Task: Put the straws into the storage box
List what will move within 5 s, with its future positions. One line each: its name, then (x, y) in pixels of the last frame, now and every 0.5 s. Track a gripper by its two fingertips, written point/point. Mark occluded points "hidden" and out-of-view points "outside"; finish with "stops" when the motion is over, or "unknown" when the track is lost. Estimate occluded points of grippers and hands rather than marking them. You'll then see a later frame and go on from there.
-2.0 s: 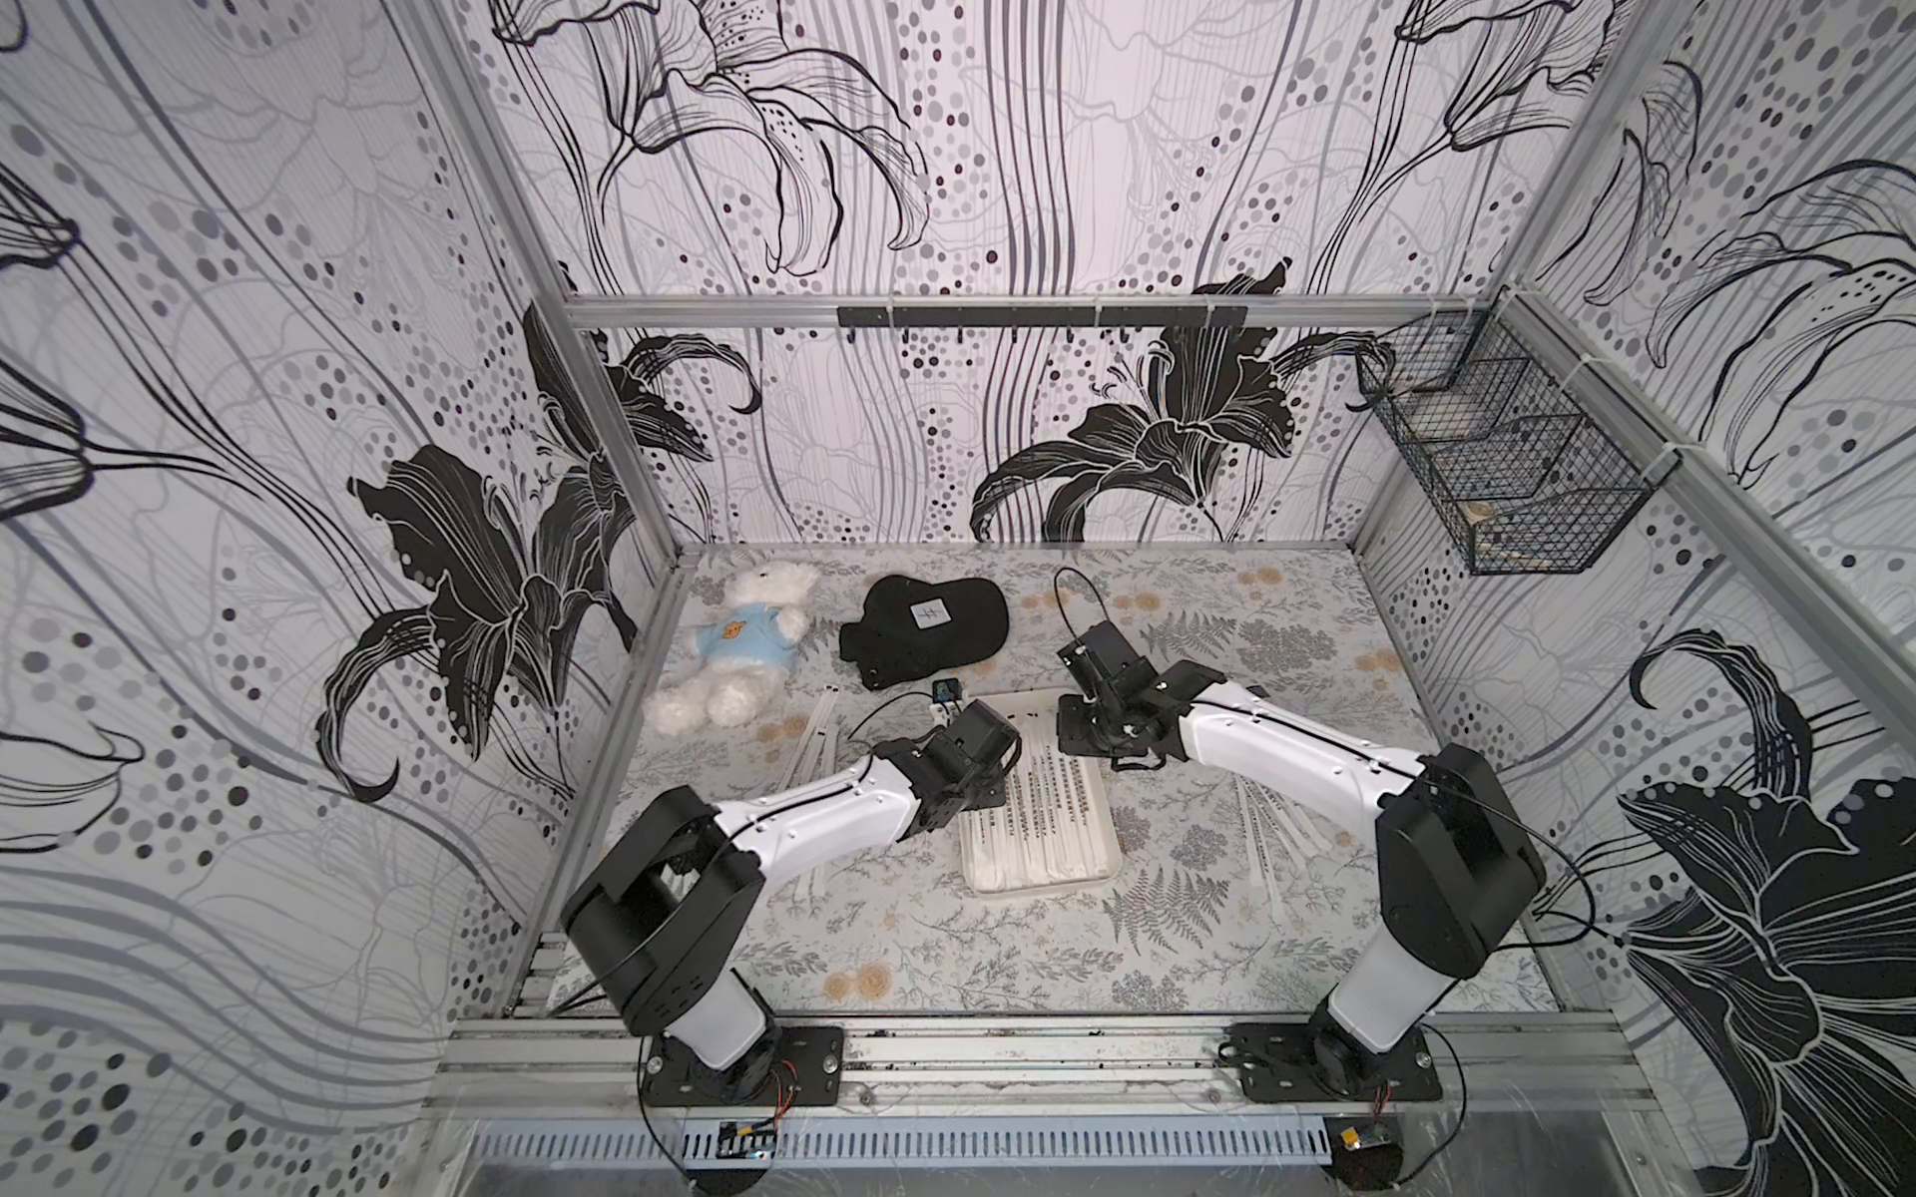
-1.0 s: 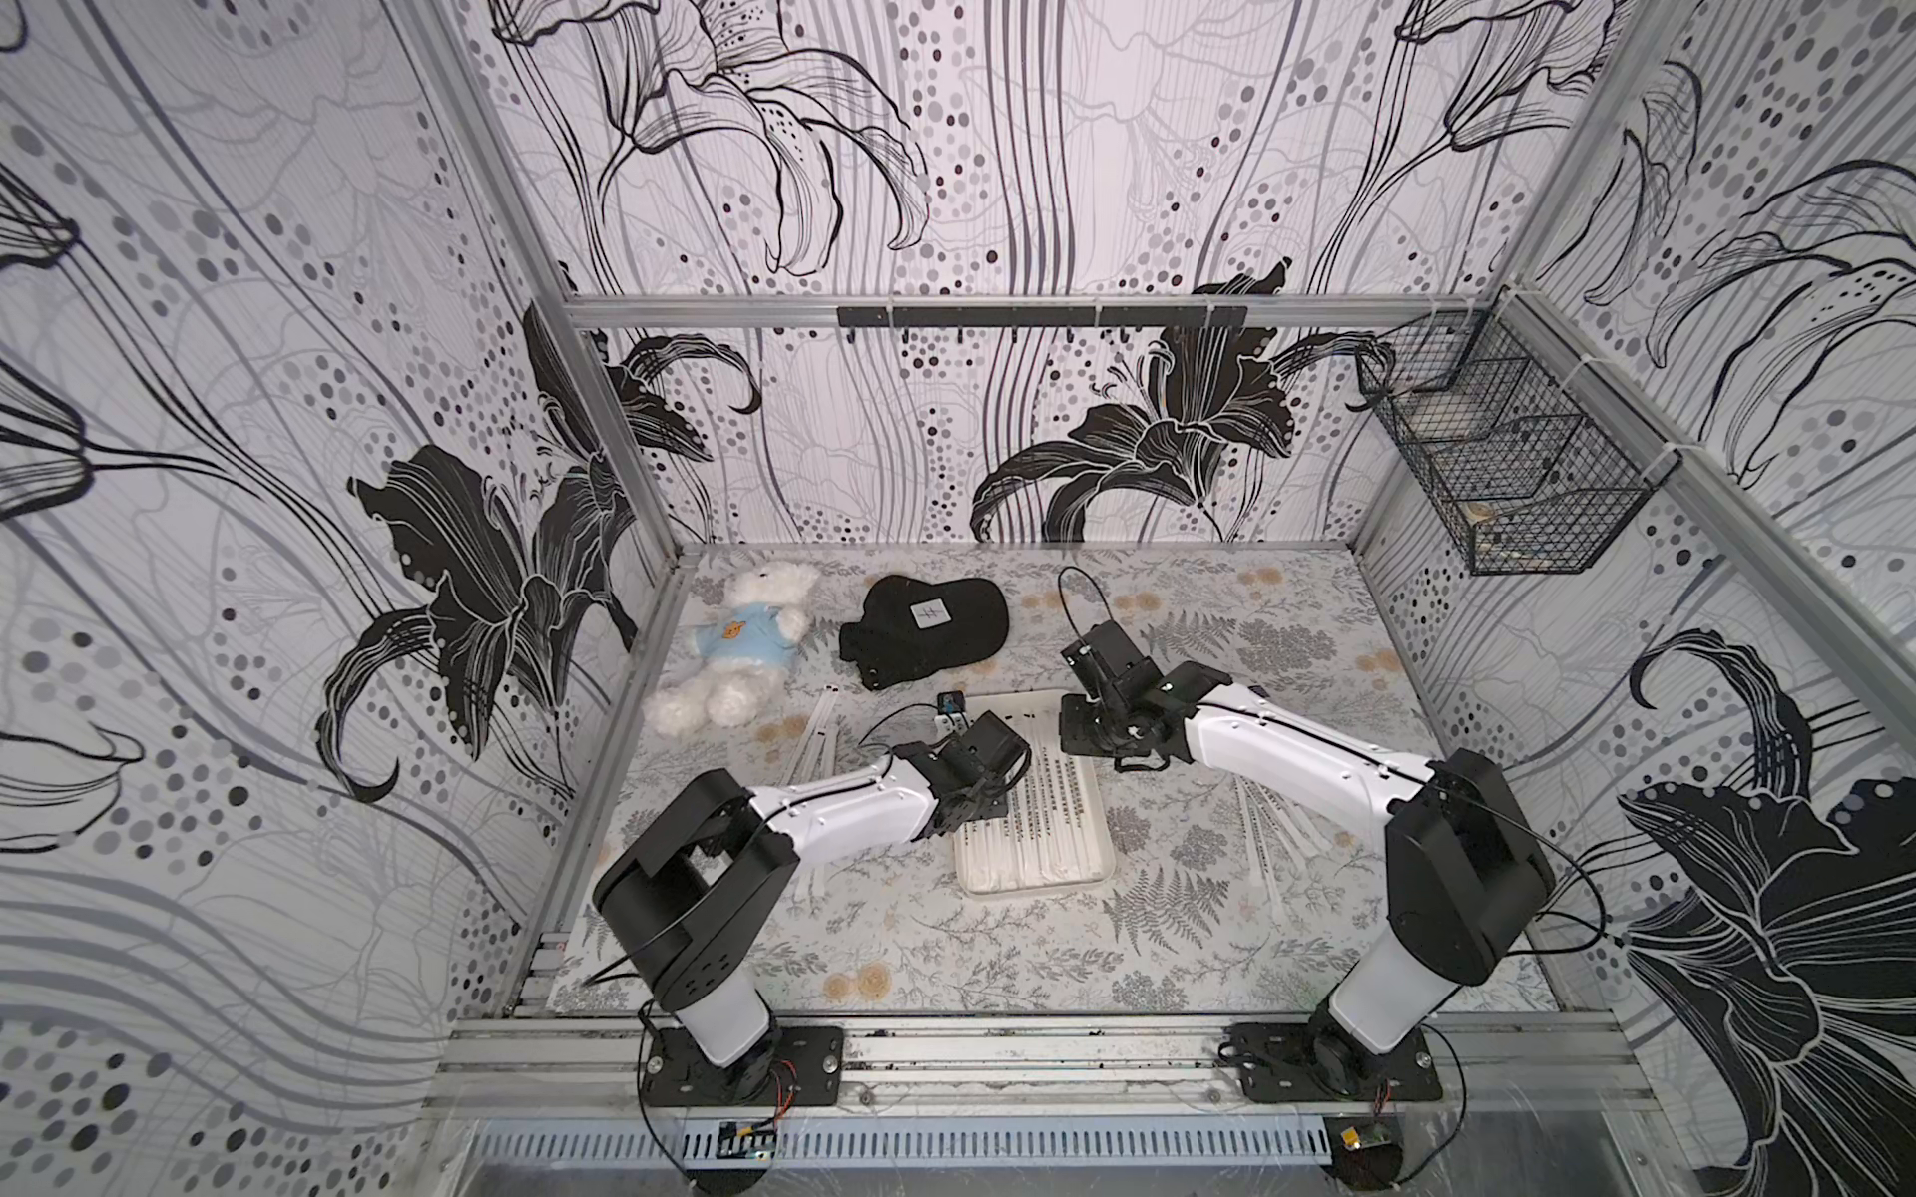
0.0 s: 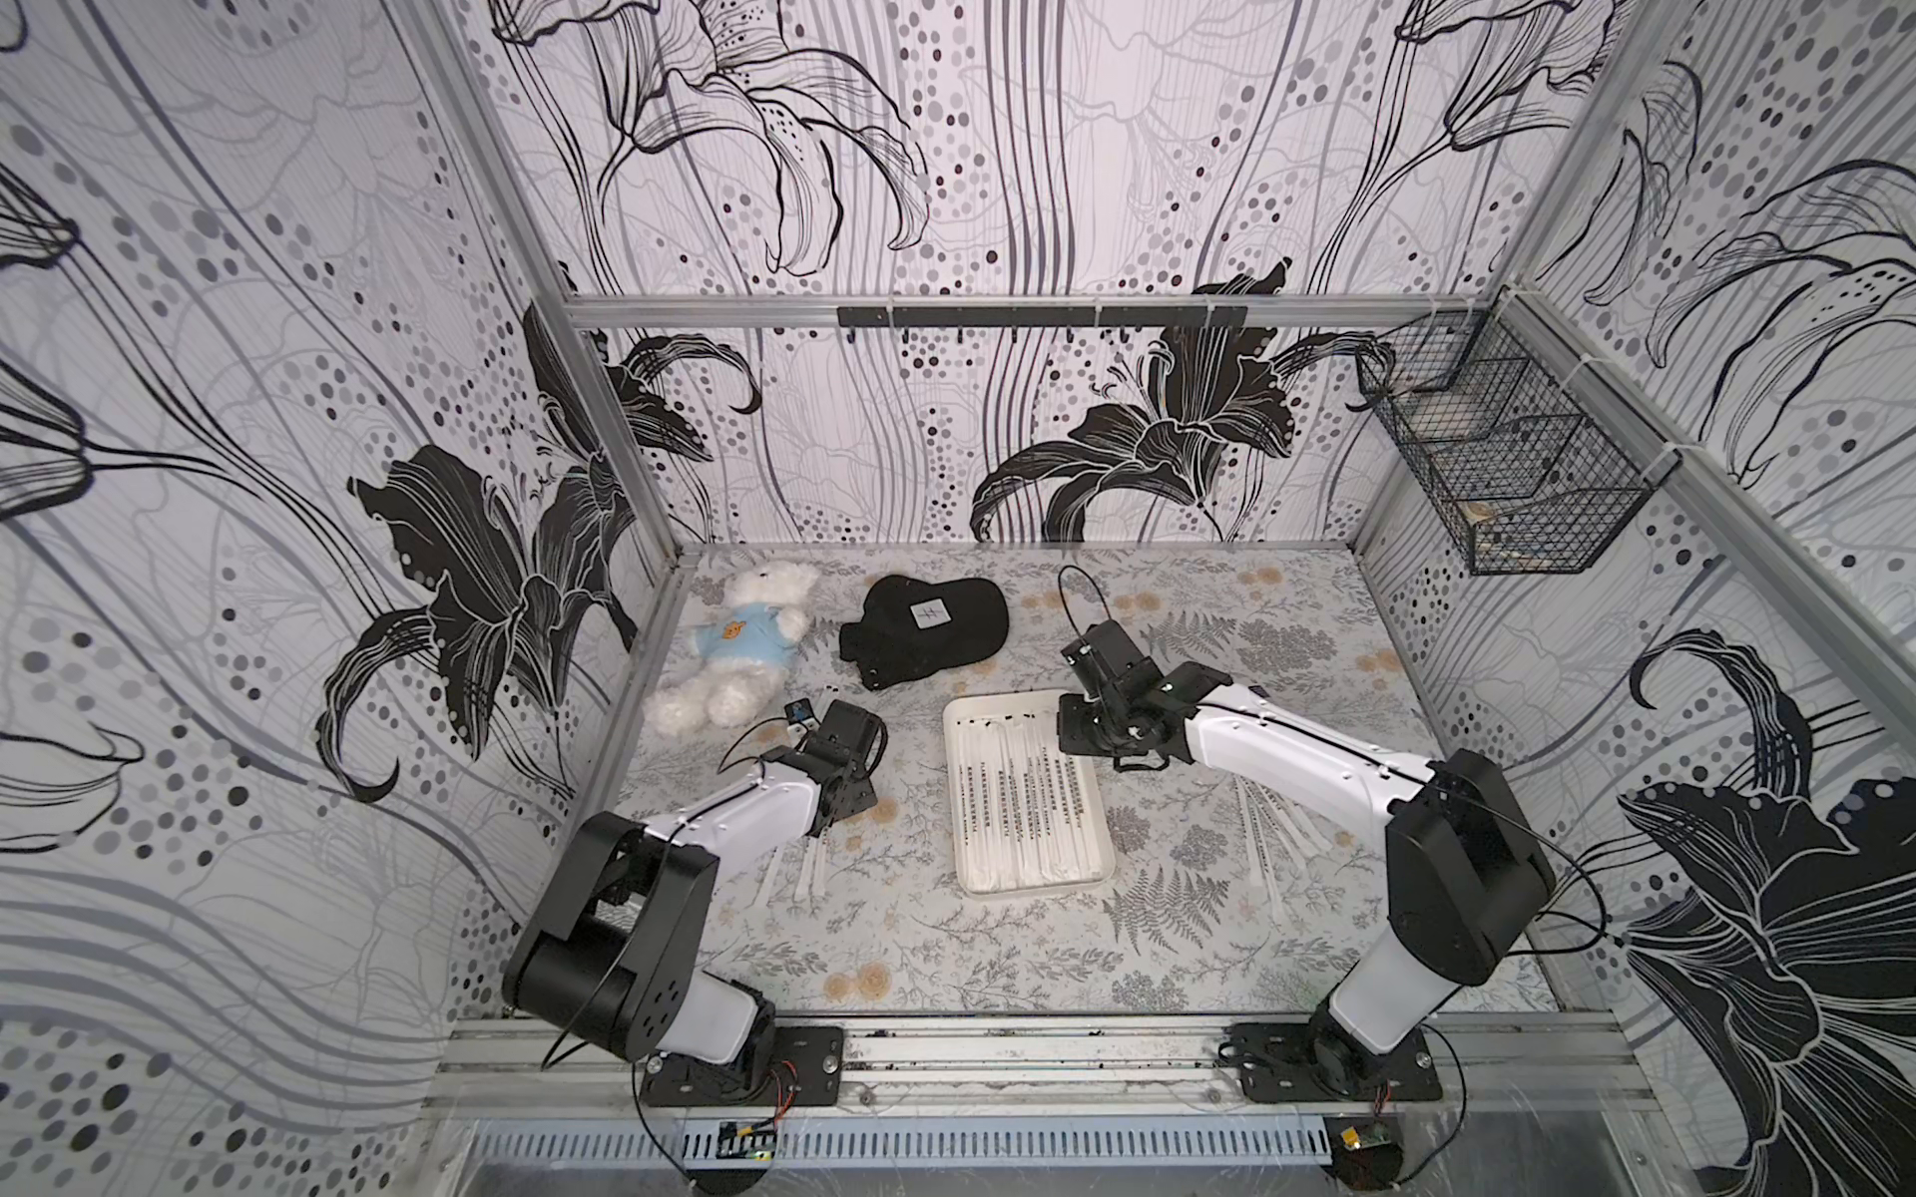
paper-wrapped straw: (820, 814) (835, 808) (922, 769) (988, 799) stops
paper-wrapped straw: (808, 823) (808, 823) (808, 823) (808, 823) (808, 823) (808, 823) (808, 823) (808, 823) (828, 816) (926, 773) (1006, 795)
robot's left gripper: (821, 799)/(843, 791) (833, 800)/(839, 798) (917, 743)/(920, 742) (981, 776)/(983, 776) (978, 789)/(984, 788) (973, 785)/(986, 784) (827, 774)/(858, 761) (797, 802)/(822, 791) (816, 799)/(822, 797) (908, 734)/(911, 734) (993, 772)/(996, 772)

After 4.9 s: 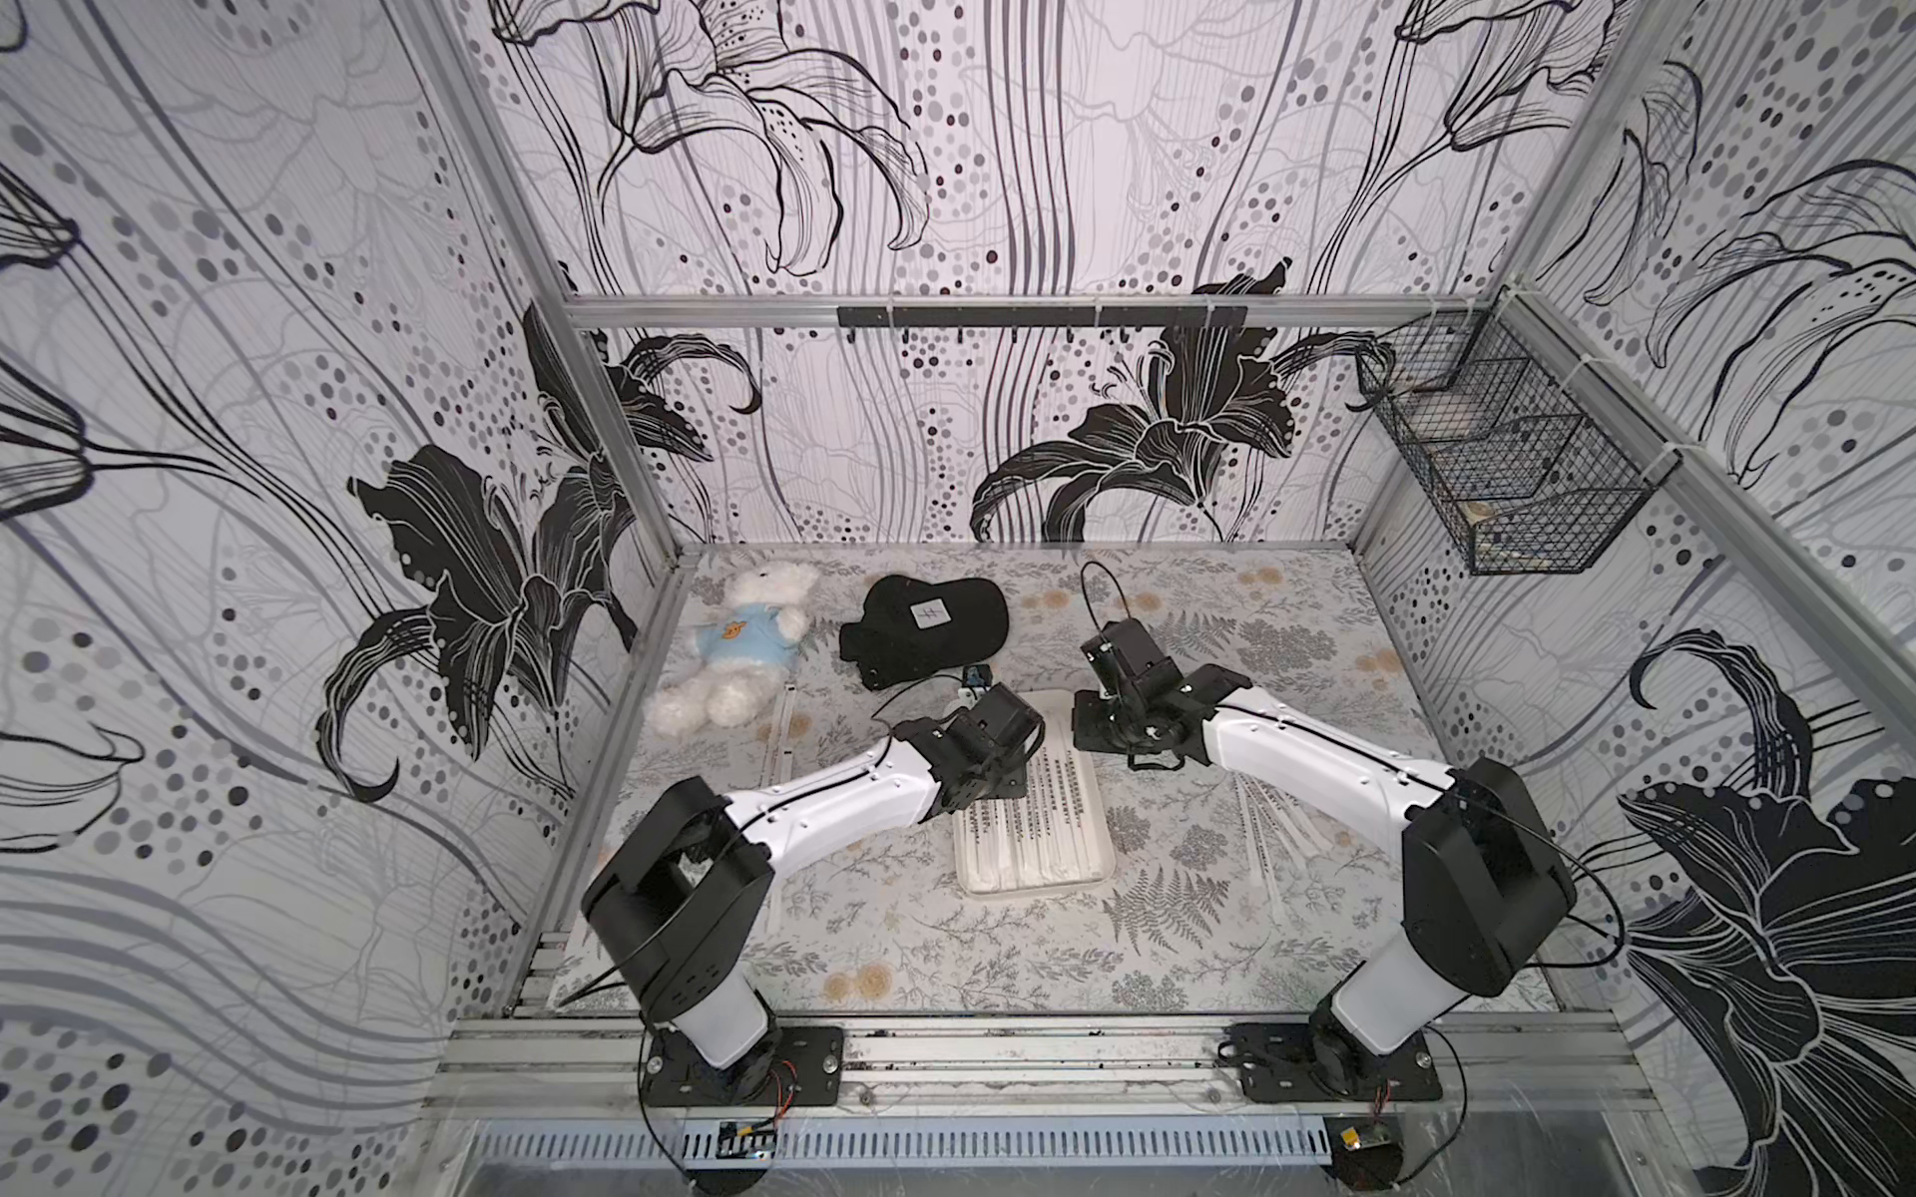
paper-wrapped straw: (1242, 784) (1242, 784) (1242, 784) (1242, 784) (1242, 784) (1242, 784) (1225, 790) (1130, 771) (1035, 755) (1012, 796) (1012, 796)
robot's left gripper: (992, 766)/(995, 765) (994, 786)/(998, 786) (988, 788)/(1004, 787) (940, 720)/(984, 714) (887, 752)/(936, 743) (891, 753)/(940, 744) (896, 757)/(943, 748) stops
robot's right gripper: (1081, 728)/(1089, 729) (1081, 728)/(1089, 729) (1084, 725)/(1092, 726) (1206, 762)/(1215, 764) (1232, 808)/(1244, 811) (1234, 809)/(1244, 810) (1223, 814)/(1227, 814) (1131, 777)/(1133, 777) (1032, 776)/(1033, 776) (1016, 818)/(1018, 818) (1007, 818)/(1020, 818)

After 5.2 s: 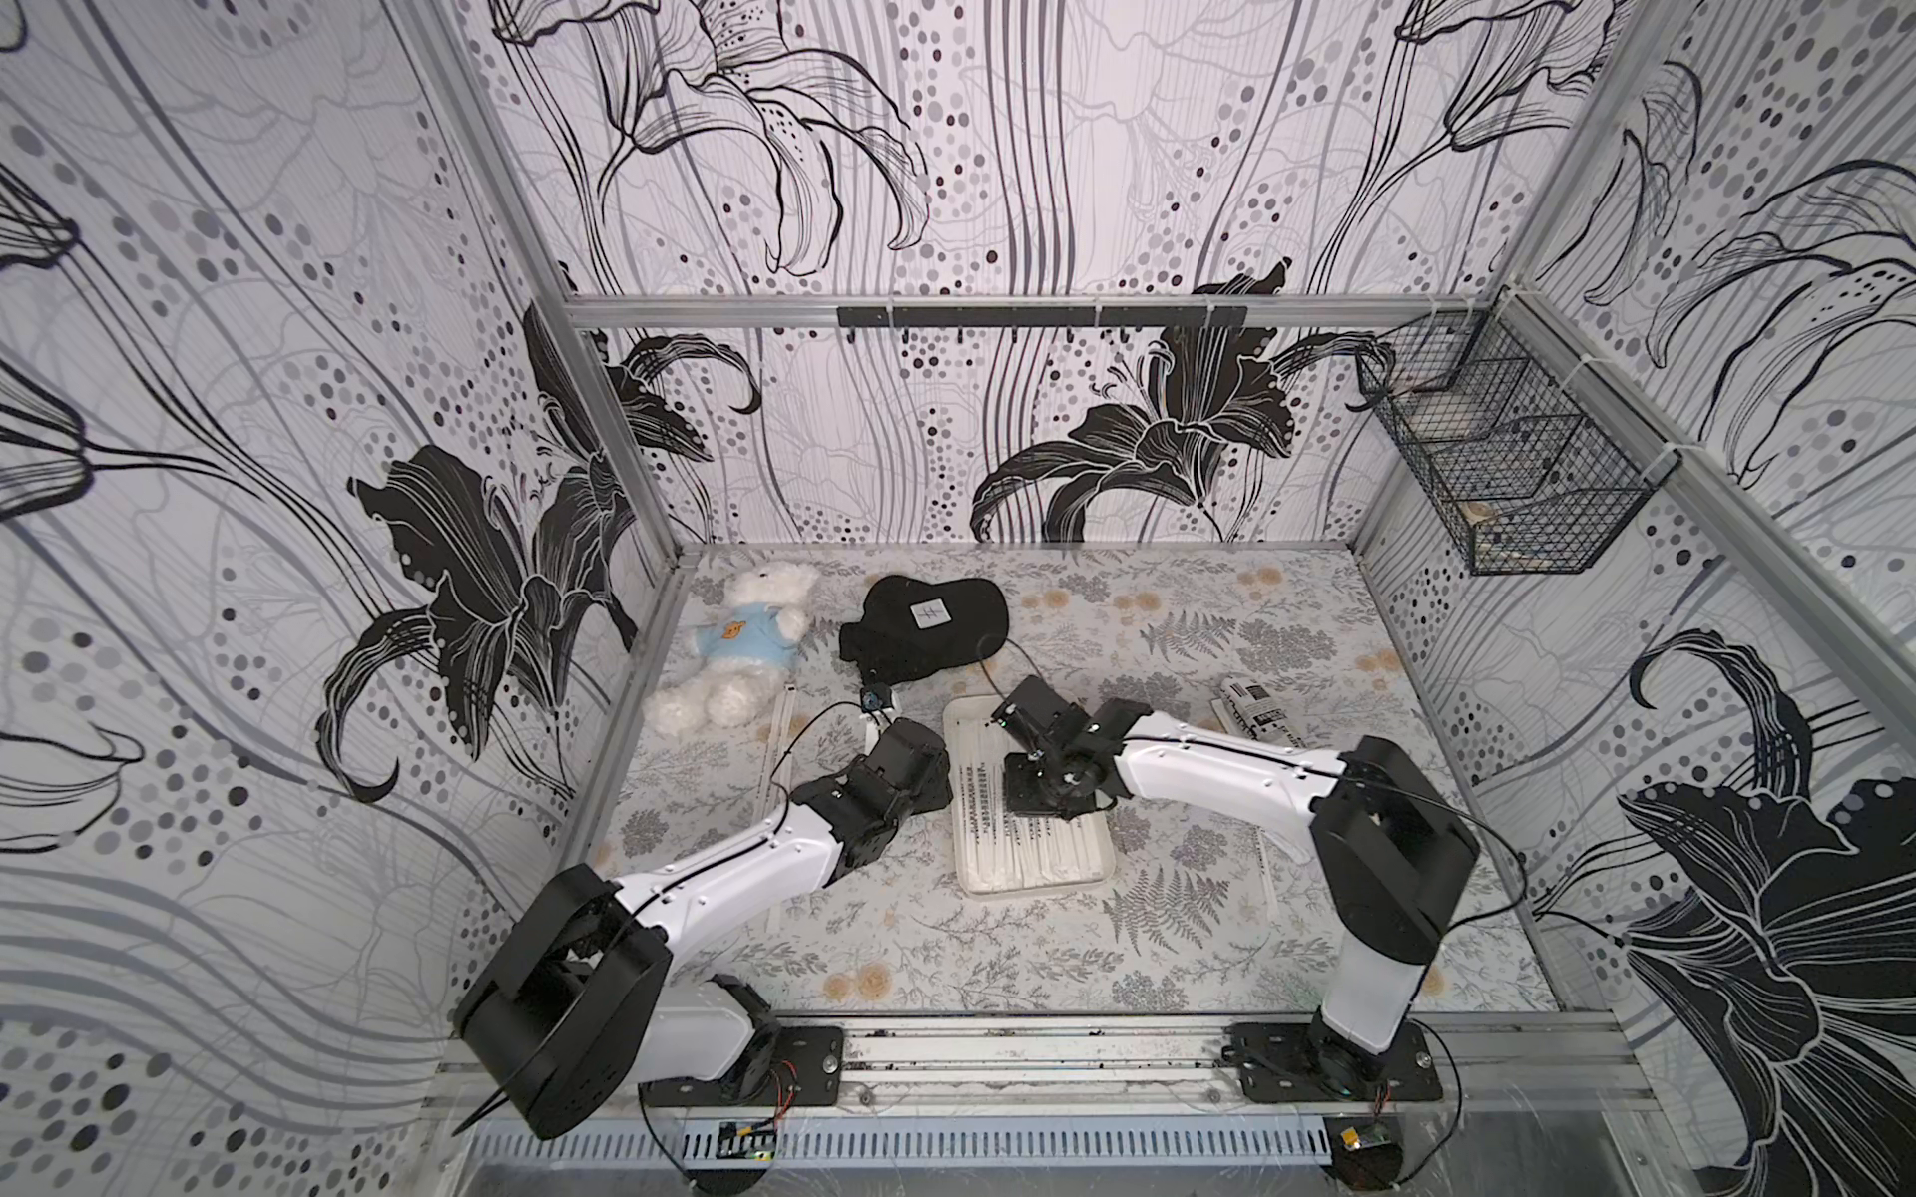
paper-wrapped straw: (1230, 799) (1230, 799) (1230, 799) (1222, 800) (1160, 798) (1085, 799) (1027, 803) stops
robot's left gripper: (895, 772)/(939, 762) (910, 759)/(954, 750) (913, 762)/(957, 753) (915, 763)/(958, 754) (916, 769)/(959, 759) (918, 785)/(958, 774) (924, 787)/(964, 776) (924, 787)/(964, 776) (933, 786)/(974, 779) (958, 787)/(1006, 783) (957, 787)/(1005, 784)
robot's right gripper: (1019, 801)/(1031, 801) (1185, 790)/(1212, 792) (1205, 794)/(1237, 795) (1209, 801)/(1221, 802) (1152, 796)/(1154, 796) (1045, 776)/(1045, 776) (1022, 799)/(1022, 799) (1017, 806)/(1028, 806) (1156, 768)/(1168, 771) (1234, 805)/(1255, 812) (1243, 811)/(1254, 814)

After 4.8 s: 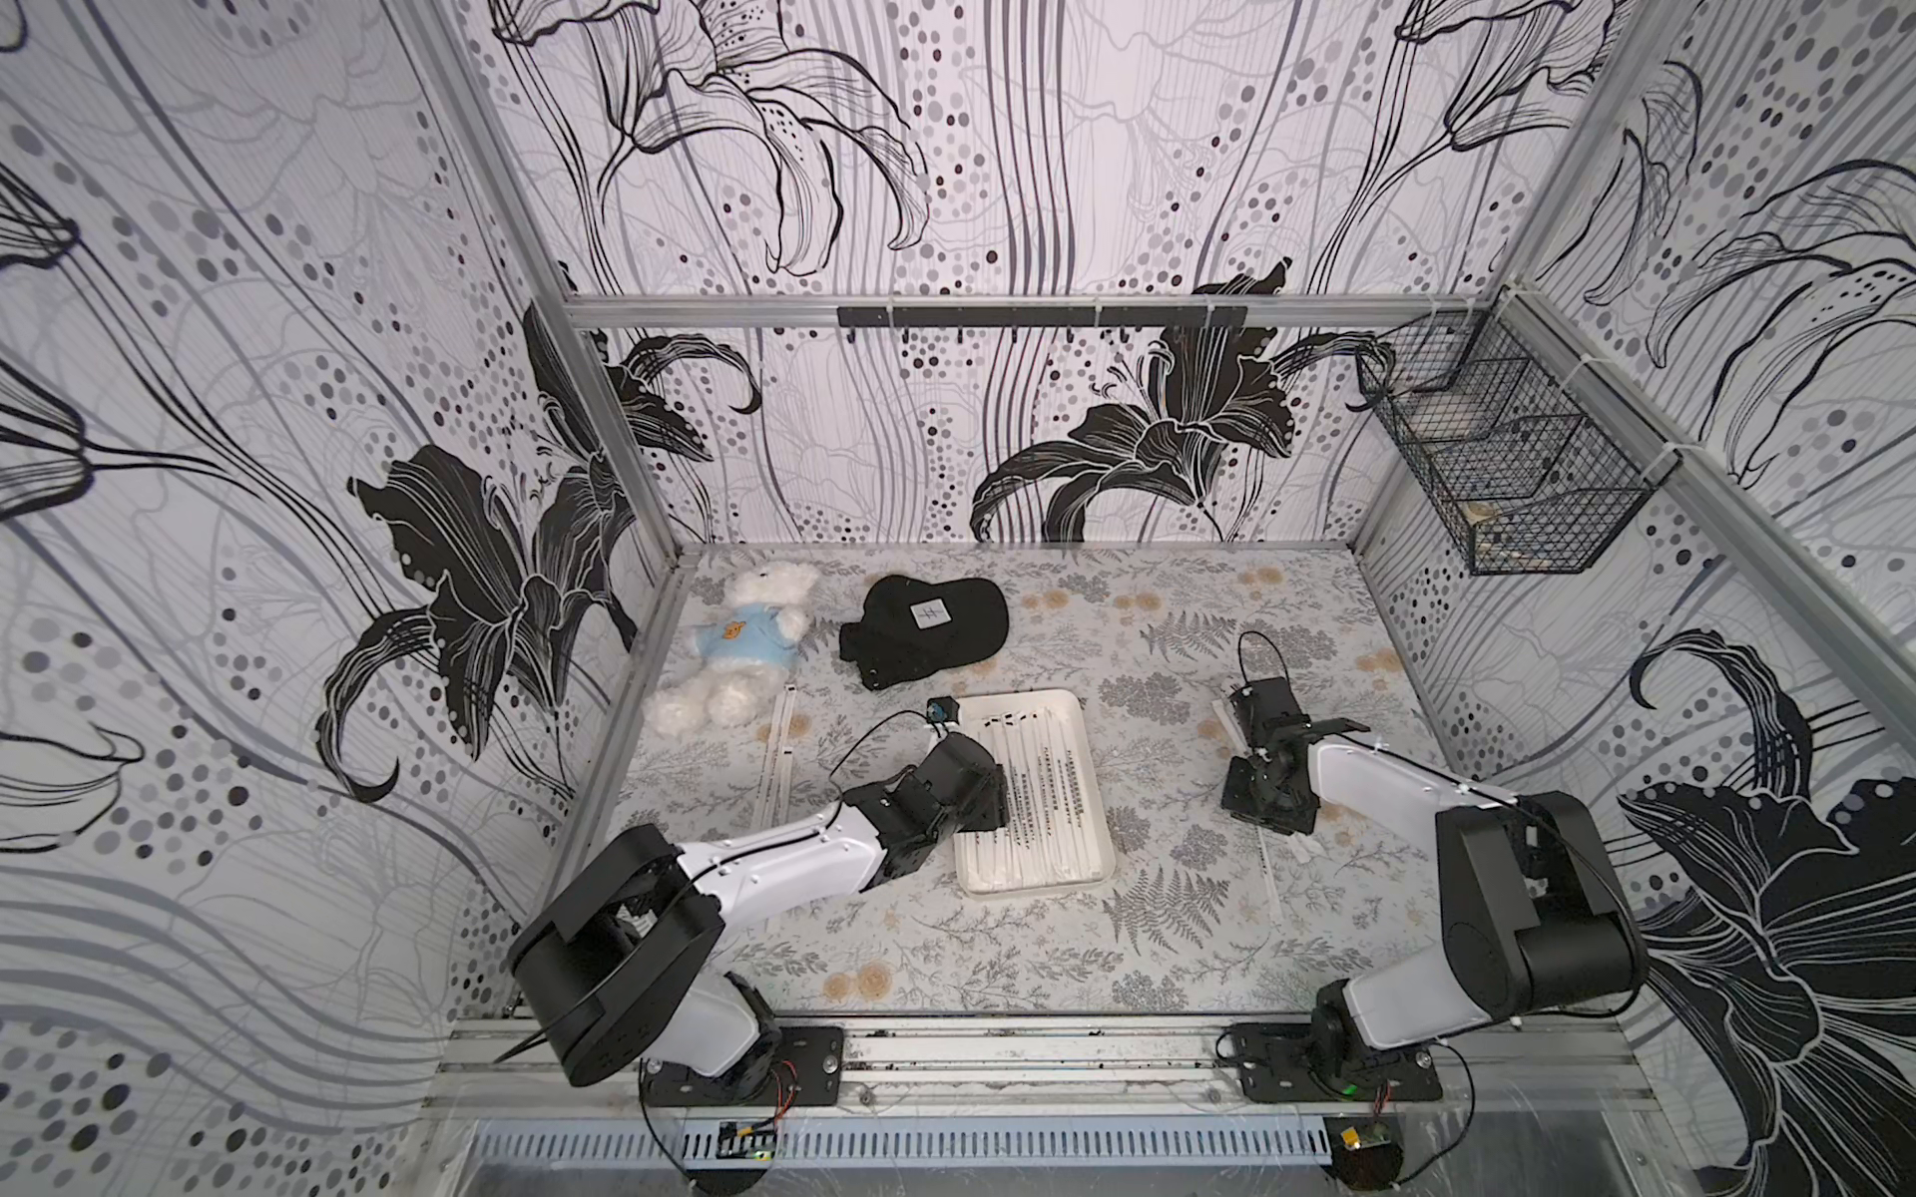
paper-wrapped straw: (1257, 835) (1213, 832) (1098, 796) (1054, 797) (1039, 805) stops
paper-wrapped straw: (1251, 775) (1225, 778) (1175, 770) (1168, 769) (1168, 769) (1168, 769) (1168, 769) (1159, 778) (1136, 777) (1085, 741) (1060, 785)
robot's right gripper: (1243, 813)/(1261, 818) (1212, 816)/(1216, 816) (1087, 764)/(1089, 764) (1036, 782)/(1038, 782) (1029, 795)/(1031, 795) (1031, 772)/(1045, 773) (1157, 746)/(1189, 753) (1149, 782)/(1180, 790) (1142, 791)/(1151, 791) (1104, 743)/(1105, 743) (1051, 799)/(1052, 799)

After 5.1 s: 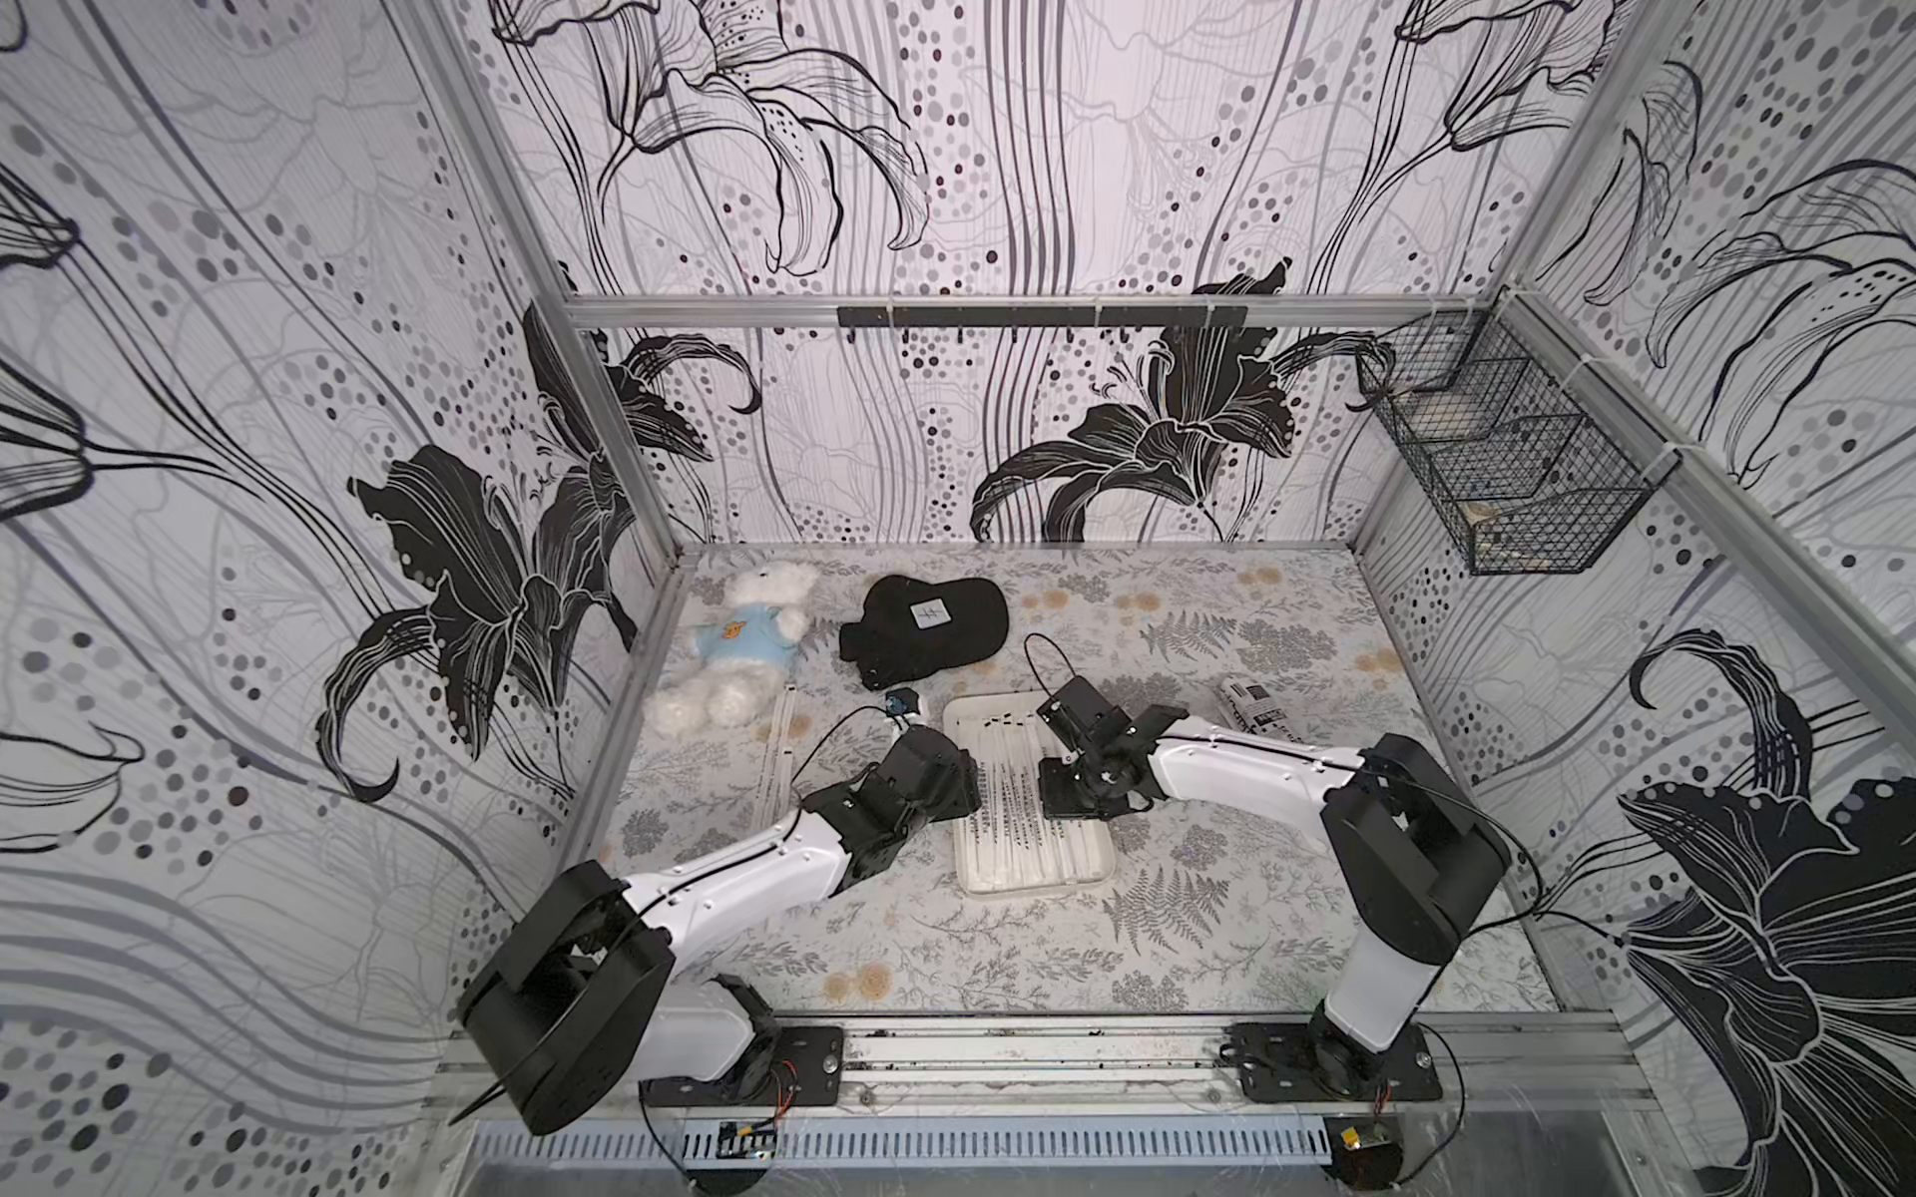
paper-wrapped straw: (1275, 784) (1275, 784) (1275, 784) (1275, 784) (1263, 782) (1234, 778) (1183, 775) (1070, 768) (1060, 796) stops
robot's left gripper: (928, 776)/(975, 768) (927, 777)/(974, 769) (945, 778)/(993, 773) (960, 787)/(1009, 783) (951, 777)/(999, 772) (940, 781)/(988, 775) (914, 774)/(962, 763) (890, 775)/(936, 759) (861, 774)/(906, 756) (830, 776)/(873, 754) (780, 789)/(812, 770)
robot's right gripper: (1052, 805)/(1053, 805) (1051, 803)/(1065, 803) (1233, 768)/(1259, 779) (1266, 781)/(1307, 804) (1244, 784)/(1275, 800) (1227, 784)/(1238, 788) (1183, 792)/(1184, 792) (1051, 771)/(1051, 771) (1062, 813)/(1063, 813) (1052, 810)/(1068, 810) (1036, 754)/(1055, 754)

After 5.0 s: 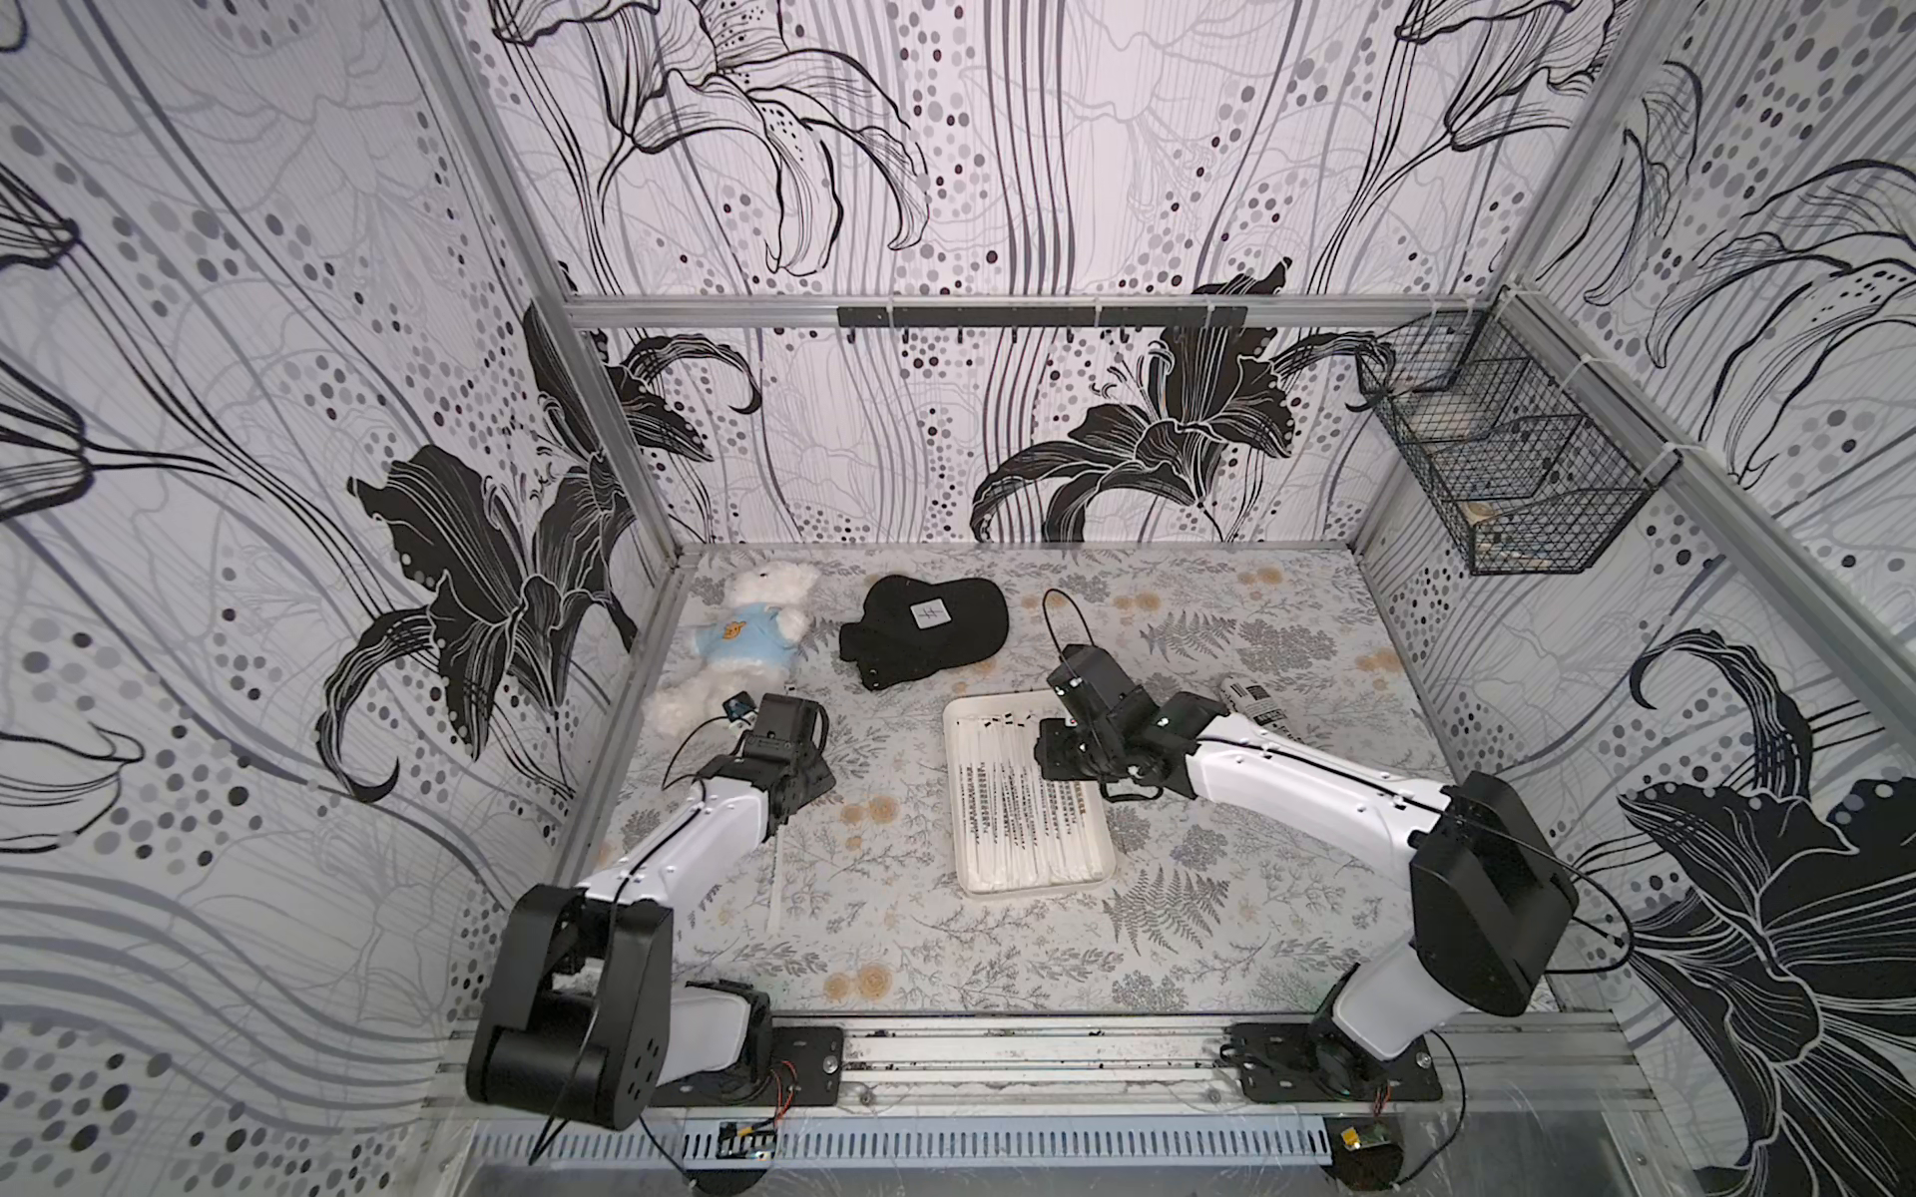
paper-wrapped straw: (781, 838) (784, 838) (818, 840) (883, 816) (979, 787) (1032, 803) stops
robot's left gripper: (780, 788)/(812, 770) (765, 813)/(794, 797) (782, 811)/(797, 803) (847, 791)/(850, 790) (998, 716)/(1000, 715) (1019, 757)/(1021, 757) (1008, 766)/(1024, 765) (904, 727)/(940, 718) (765, 755)/(806, 736) (743, 757)/(783, 734) (759, 767)/(789, 747)
robot's right gripper: (1036, 754)/(1055, 754) (1047, 751)/(1065, 750) (1047, 747)/(1066, 747) (1056, 740)/(1074, 741) (1086, 717)/(1104, 720) stops

